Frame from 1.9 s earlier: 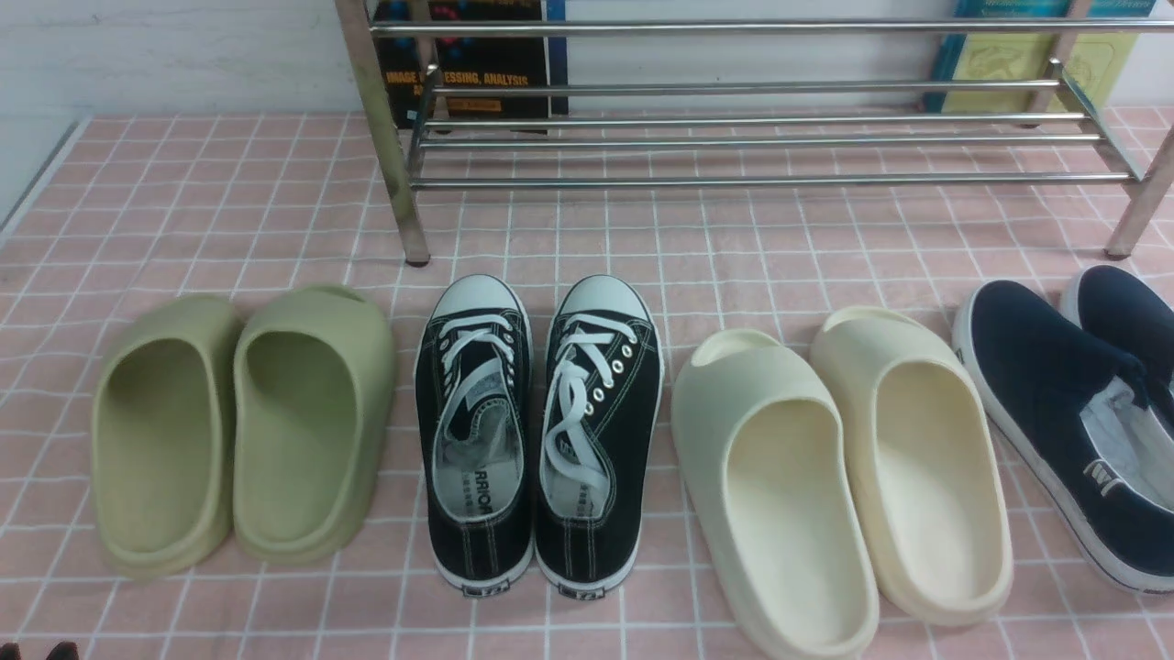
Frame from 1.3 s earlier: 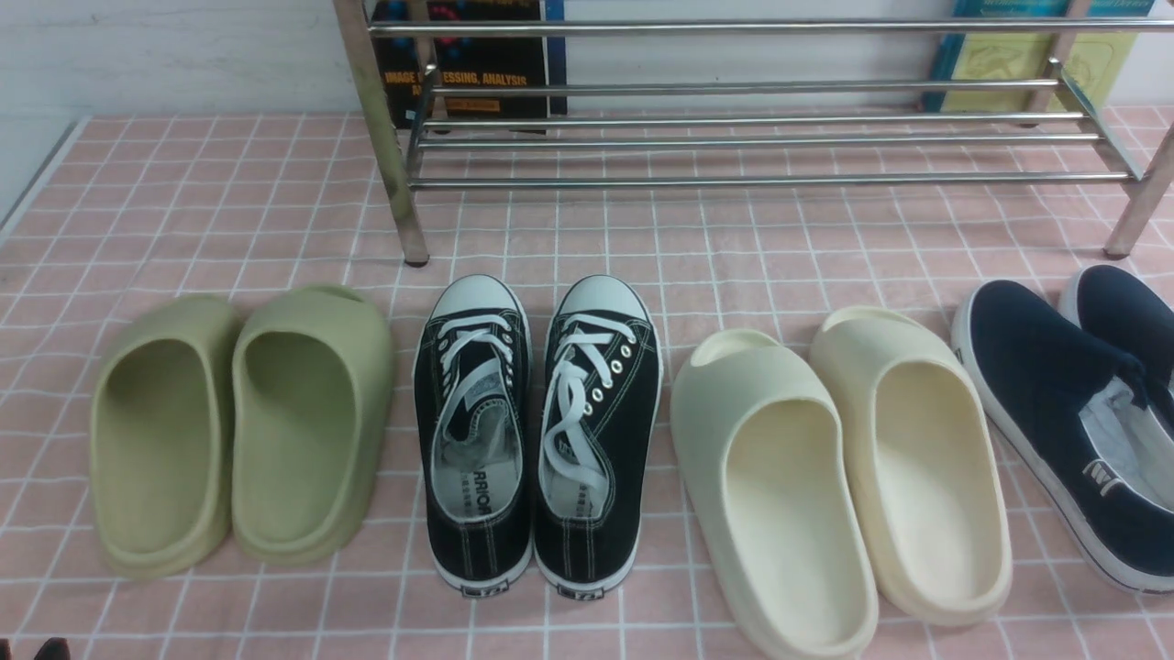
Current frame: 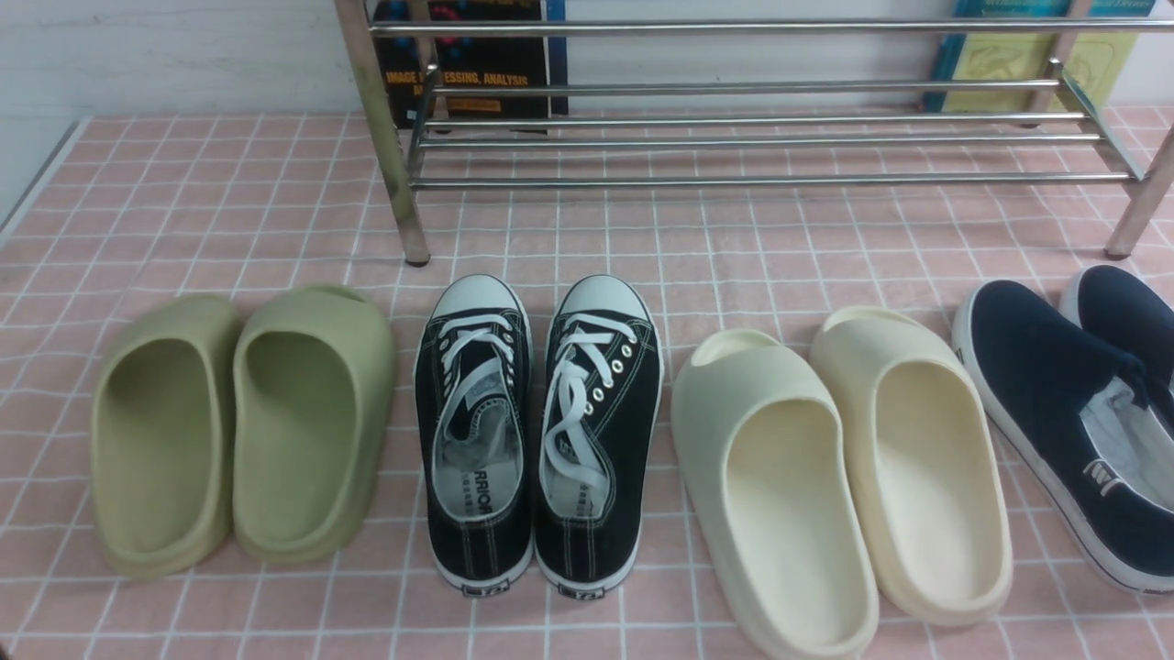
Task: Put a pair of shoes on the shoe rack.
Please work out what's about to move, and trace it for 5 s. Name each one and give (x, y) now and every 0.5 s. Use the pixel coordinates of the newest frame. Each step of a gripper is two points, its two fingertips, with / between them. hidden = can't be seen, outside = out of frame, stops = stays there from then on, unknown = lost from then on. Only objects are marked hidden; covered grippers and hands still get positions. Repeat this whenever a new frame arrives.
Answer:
black lace-up sneaker: (477, 436) (477, 436) (478, 426) (480, 416) (484, 323) (490, 174) (525, 145) stops
black lace-up sneaker: (598, 436) (598, 436) (598, 436) (598, 436) (600, 436) (604, 434) (604, 434) (604, 434) (604, 434) (604, 434) (576, 418)
robot's left gripper: outside outside (367, 438)/(477, 459) (476, 469)/(497, 471) (471, 248)/(474, 247) (466, 137)/(468, 136) (502, 123)/(506, 122) (470, 105)/(519, 93) (441, 228)/(516, 225) (572, 435)/(641, 449) (566, 404)/(568, 404)

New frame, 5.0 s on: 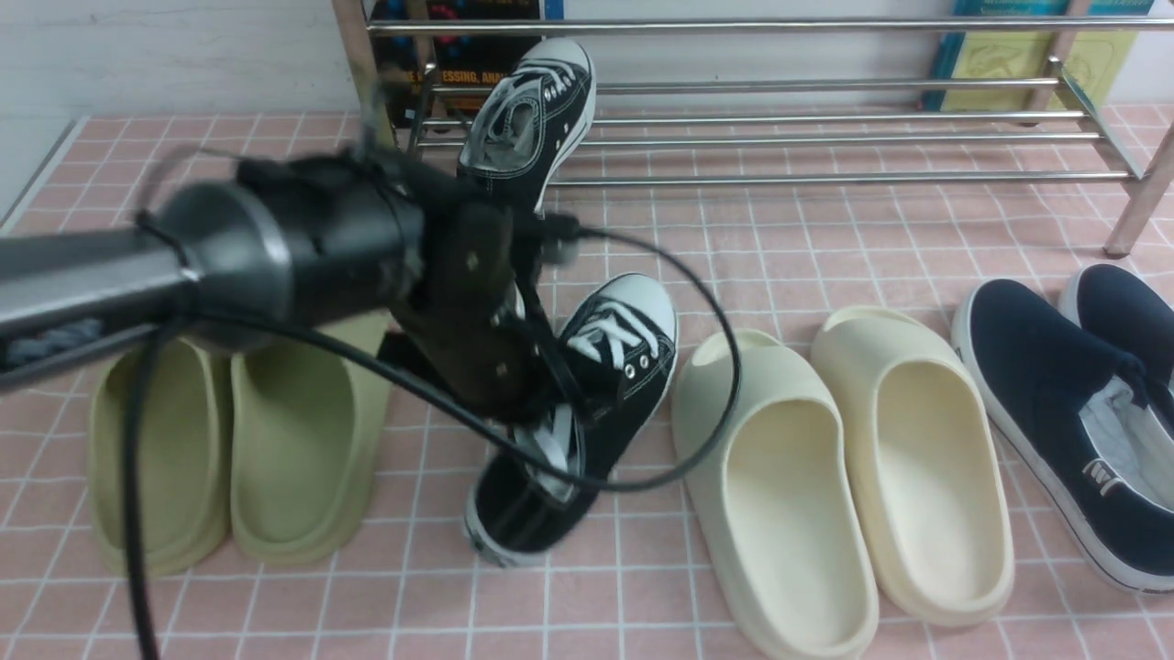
black lace-up sneaker: (576, 418) (624, 193) (620, 164) (618, 147) (618, 147) (623, 139) (640, 111) (636, 123) stops
robot's left gripper: (566, 404)/(568, 404) (602, 174)/(604, 174) (618, 118)/(620, 118) (592, 105)/(613, 103) (500, 78)/(551, 85) (583, 233)/(584, 233) (625, 158)/(626, 158) (526, 148)/(527, 149) (554, 166)/(556, 166) (552, 128)/(555, 128) outside

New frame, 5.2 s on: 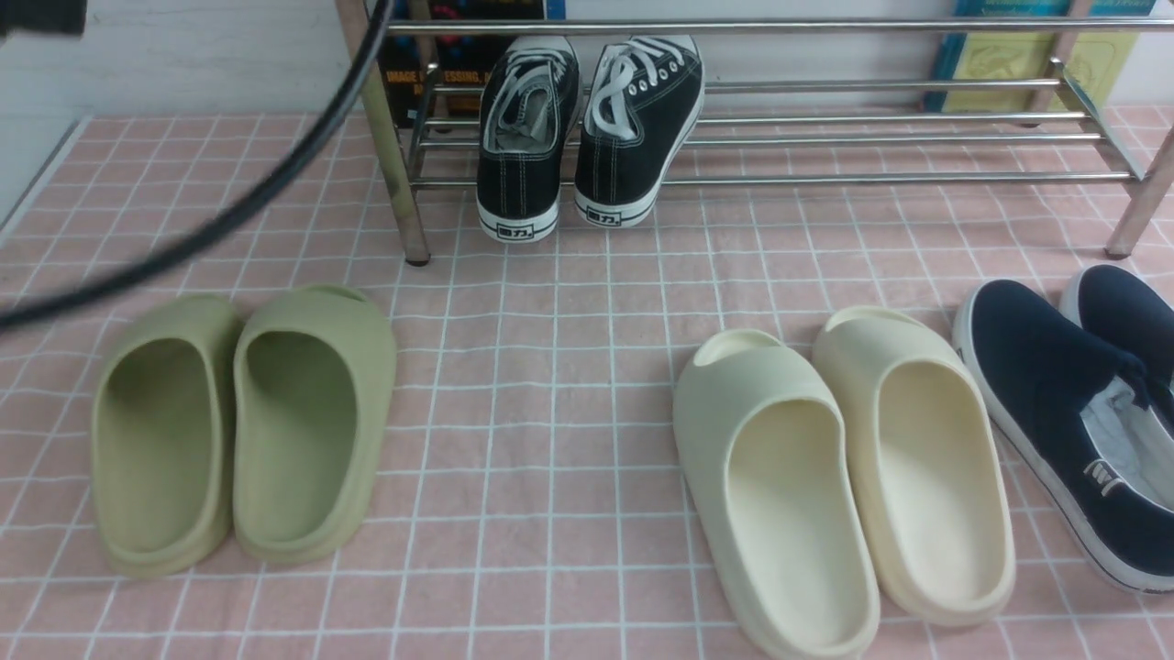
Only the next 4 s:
robot's left gripper: outside outside outside outside (29, 643)/(30, 643) stops

